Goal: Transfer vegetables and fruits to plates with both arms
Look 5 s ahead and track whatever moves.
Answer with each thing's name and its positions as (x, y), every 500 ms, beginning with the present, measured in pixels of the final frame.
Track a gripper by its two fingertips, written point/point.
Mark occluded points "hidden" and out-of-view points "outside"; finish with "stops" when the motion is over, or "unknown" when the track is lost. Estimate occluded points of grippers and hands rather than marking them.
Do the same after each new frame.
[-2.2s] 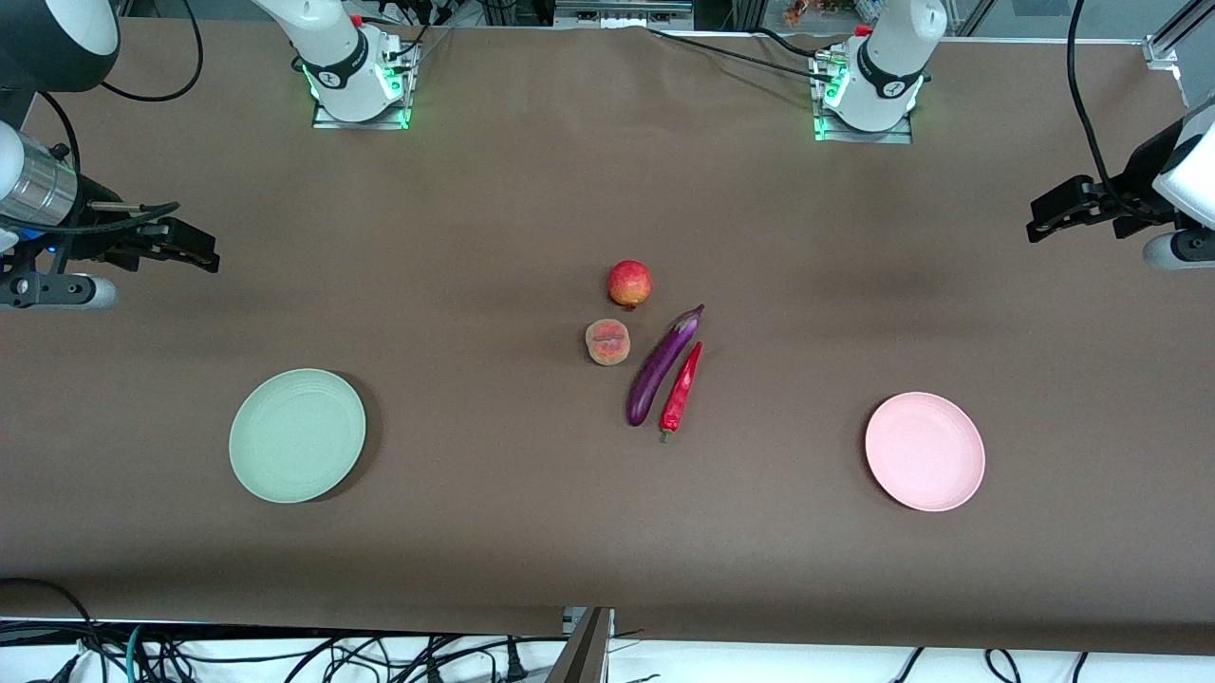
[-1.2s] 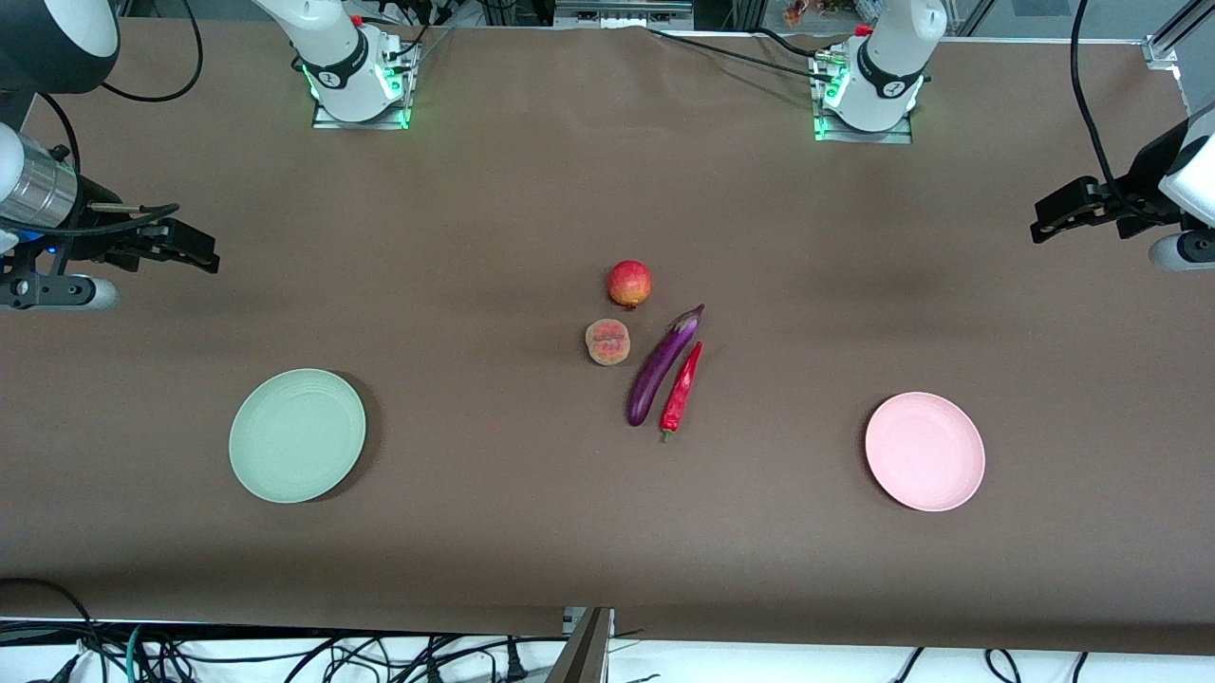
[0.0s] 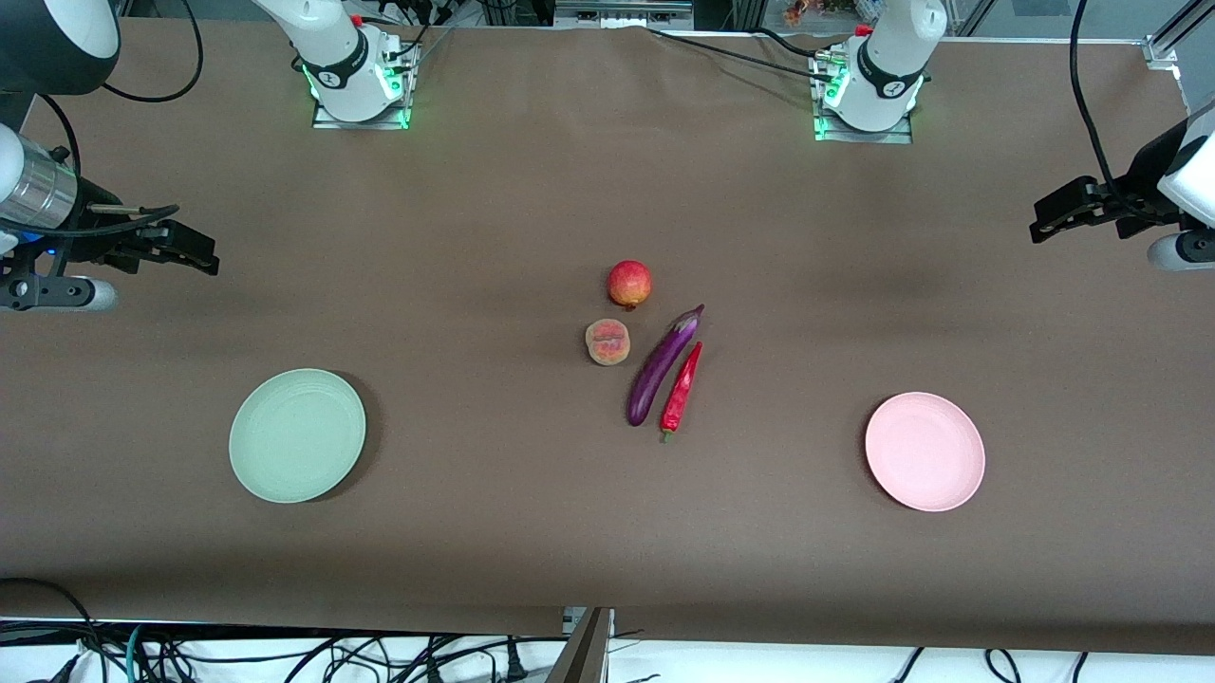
robot's right gripper: (140, 267)/(213, 268) (140, 268)/(213, 269) (140, 269)/(213, 270) (140, 269)/(213, 270) (140, 269)/(213, 270) (139, 271)/(212, 272) (136, 273)/(209, 275) (134, 274)/(207, 276) (161, 288)/(230, 290) (222, 310)/(288, 312) (387, 342)/(443, 353)

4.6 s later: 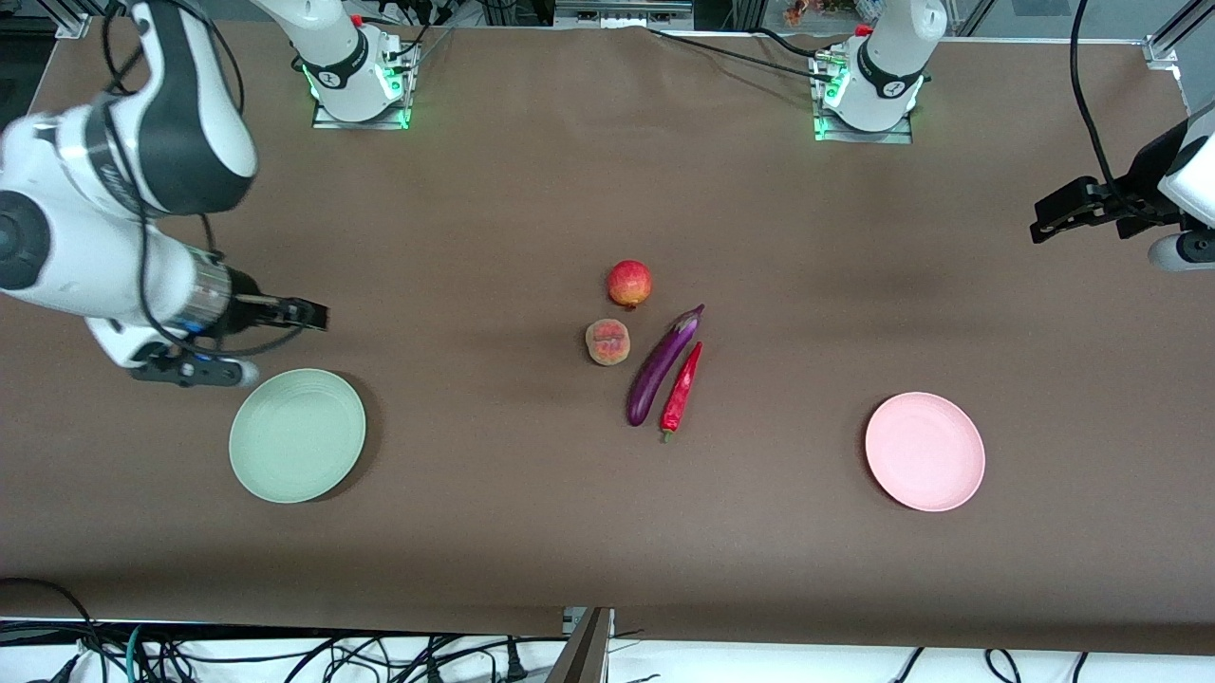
pinkish peach: (607, 341) (607, 341) (607, 341) (607, 341) (607, 341) (607, 341) (607, 341) (607, 341) (538, 375) (376, 397) (275, 416)
robot's right gripper: (259, 319)/(321, 324) (431, 342)/(486, 355) (544, 336)/(594, 350) (572, 342)/(620, 354) (577, 345)/(625, 356) (582, 347)/(628, 356) (584, 345)/(630, 354) (585, 348)/(626, 356) (522, 376)/(566, 381) (350, 398)/(400, 399) (230, 426)/(279, 420)

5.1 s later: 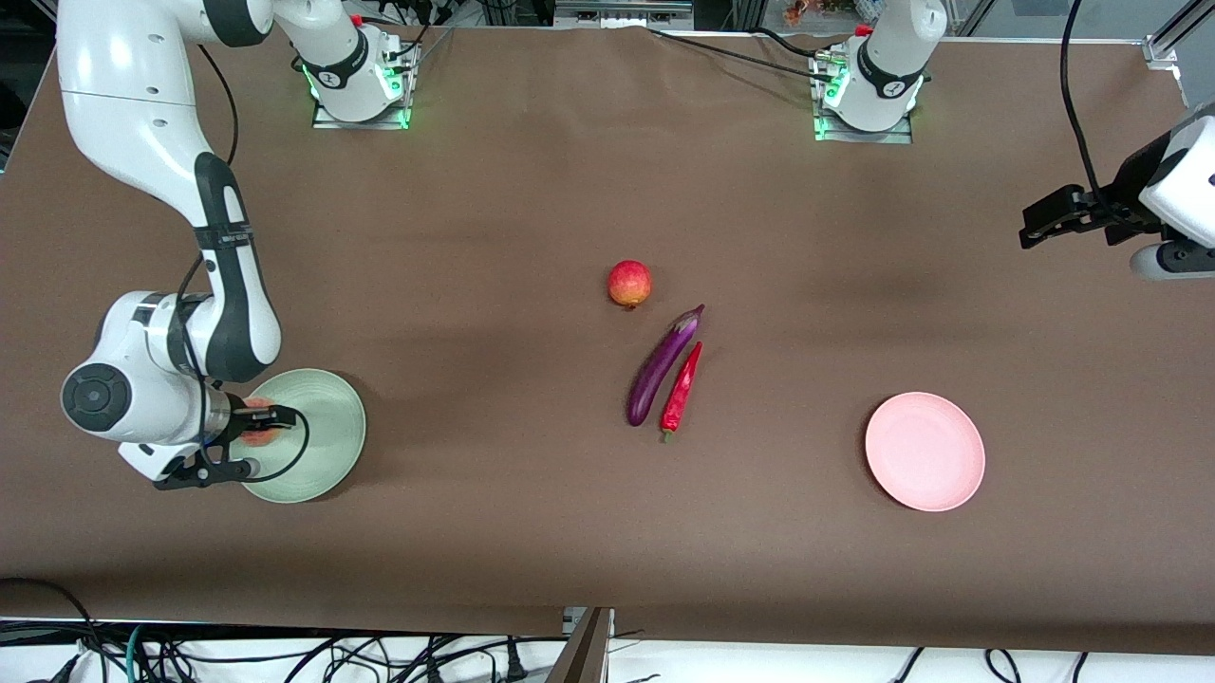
pinkish peach: (252, 421) (275, 434) (275, 434) (273, 433) (273, 433) (270, 433) hidden (270, 433) stops
red chili pepper: (680, 389) (680, 389) (680, 389) (680, 389) (680, 389) (680, 389) (680, 389) (680, 389) (682, 391) (697, 405) (807, 431)
robot's left gripper: (1025, 240)/(1103, 236) (1001, 256)/(1076, 254) (989, 255)/(1063, 253) (974, 236)/(1047, 234) (850, 311)/(911, 304) (705, 365)/(757, 363) (668, 366)/(718, 372) (675, 374)/(724, 384) (666, 378)/(711, 388) (692, 394)/(705, 397) (789, 414)/(805, 418)
robot's right gripper: (236, 429)/(284, 423) (254, 443)/(300, 437) (255, 443)/(301, 436) (250, 445)/(302, 438) (250, 443)/(303, 435) (260, 433)/(316, 422) (312, 399)/(367, 393) (383, 363)/(436, 362) (456, 334)/(507, 338) (532, 294)/(581, 302) (571, 272)/(619, 280)

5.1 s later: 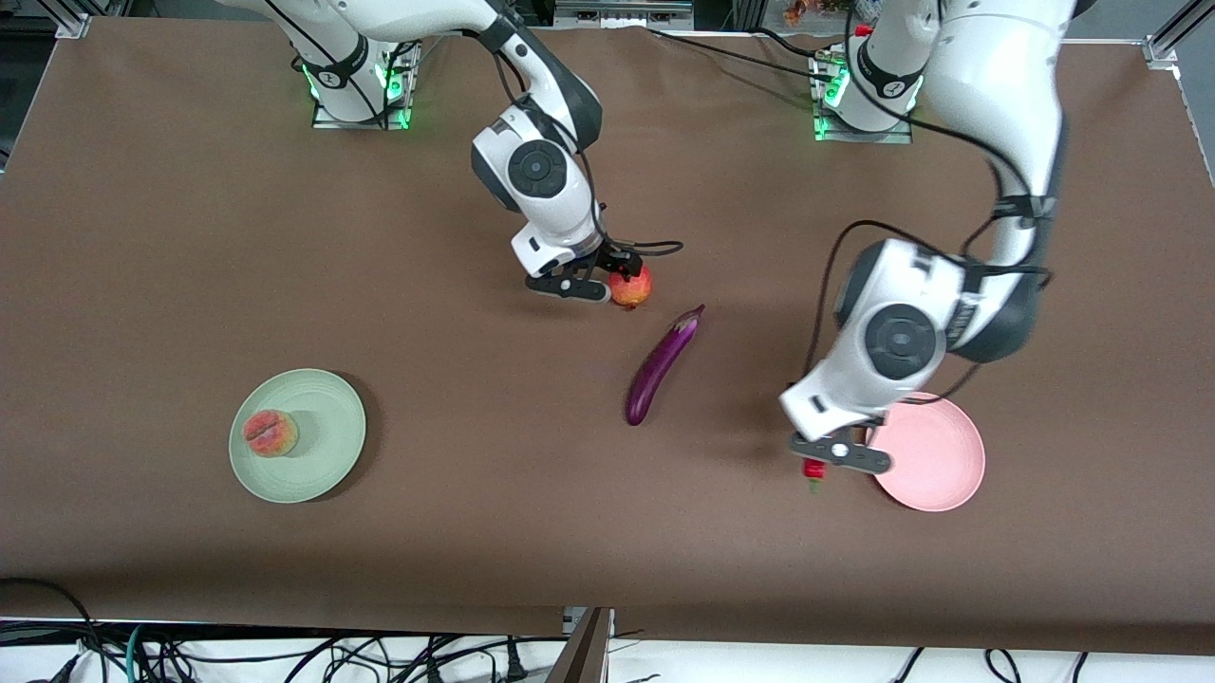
red pomegranate: (628, 285) (628, 285) (628, 285) (628, 285) (615, 293) (576, 320) (536, 346) (466, 375) (395, 403) (327, 431) (328, 431)
red chili pepper: (824, 434) (929, 422) (945, 422) (924, 431) stops
purple eggplant: (661, 366) (661, 366) (661, 366) (661, 366) (661, 366) (661, 366) (661, 366) (661, 366) (661, 366) (662, 367) (703, 389)
robot's left gripper: (811, 414)/(827, 418) (923, 407)/(938, 412) (943, 406)/(957, 411) (923, 402)/(955, 415) (884, 404)/(934, 422) (774, 387)/(822, 393) (672, 368)/(721, 367) (668, 363)/(716, 364) (657, 362)/(705, 365) (645, 350)/(693, 355) (662, 363)/(689, 367)
robot's right gripper: (577, 270)/(626, 277) (597, 266)/(644, 273) (603, 273)/(649, 280) (603, 285)/(649, 291) (605, 283)/(650, 289) (601, 294)/(642, 300) (505, 345)/(553, 349) (345, 410)/(394, 404) (300, 426)/(345, 421) (303, 436)/(353, 430) (274, 420)/(330, 412)

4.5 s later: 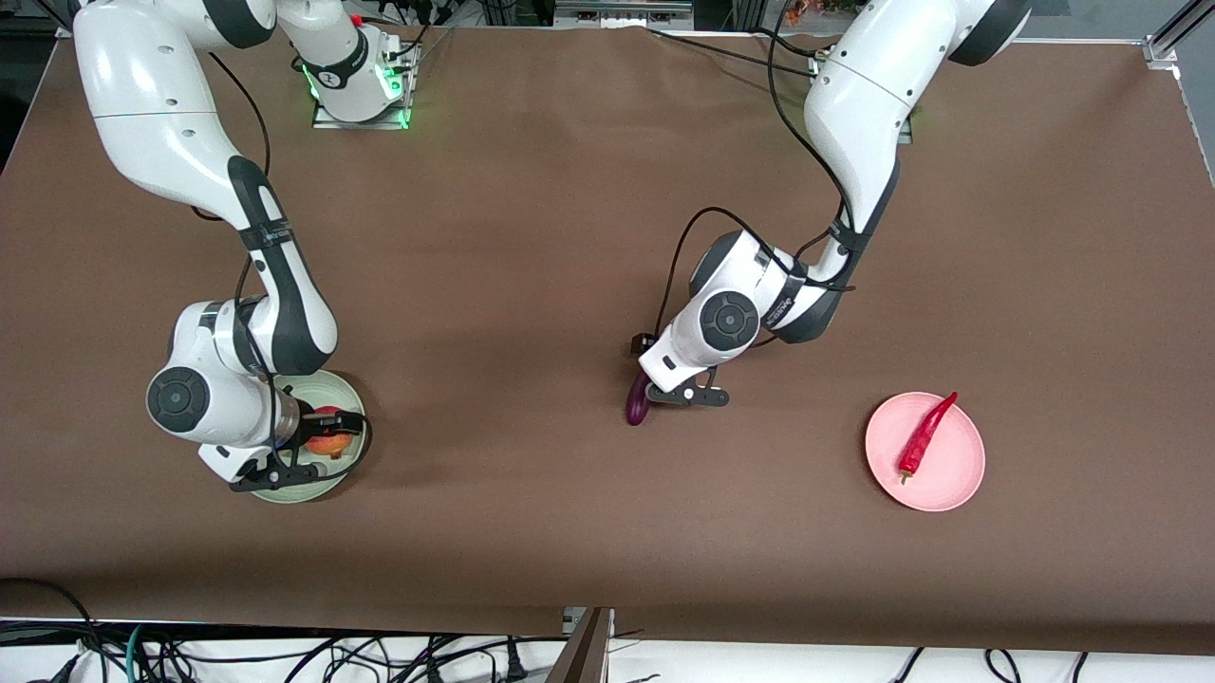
purple eggplant: (661, 366) (701, 388) (749, 408) (859, 408) (932, 412) (921, 416) (911, 420) stops
robot's left gripper: (645, 350)/(693, 355) (661, 363)/(689, 367) (733, 392)/(753, 398) (850, 389)/(870, 396) (920, 391)/(938, 399) (901, 389)/(917, 398) (899, 400)/(916, 409) (912, 410)/(928, 420) (912, 407)/(939, 426) (899, 400)/(943, 430) (960, 415)/(1014, 447)
robot's right gripper: (303, 436)/(353, 430) (276, 422)/(332, 414) (215, 355)/(280, 346) (179, 285)/(250, 274) (131, 243)/(211, 235) (146, 232)/(225, 226) (143, 237)/(222, 230) stops

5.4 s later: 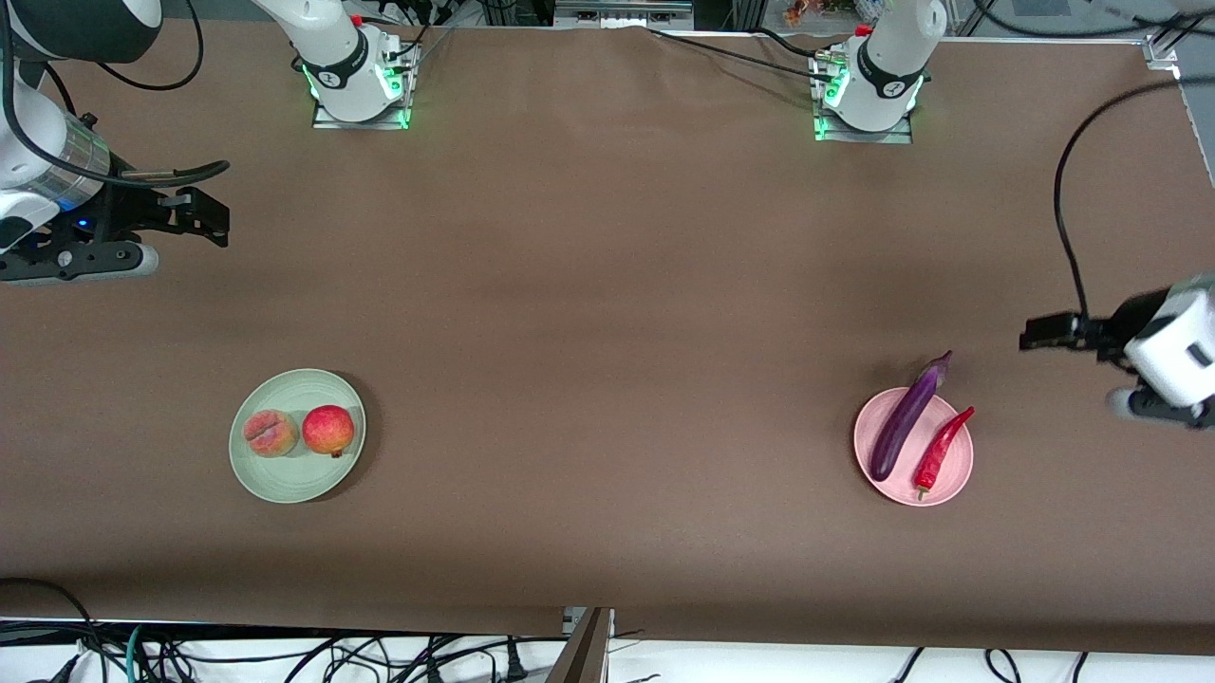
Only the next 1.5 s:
robot's left gripper: (1023, 342)/(1094, 353) (1030, 277)/(1104, 277) (1031, 289)/(1103, 288) (1031, 262)/(1107, 263)

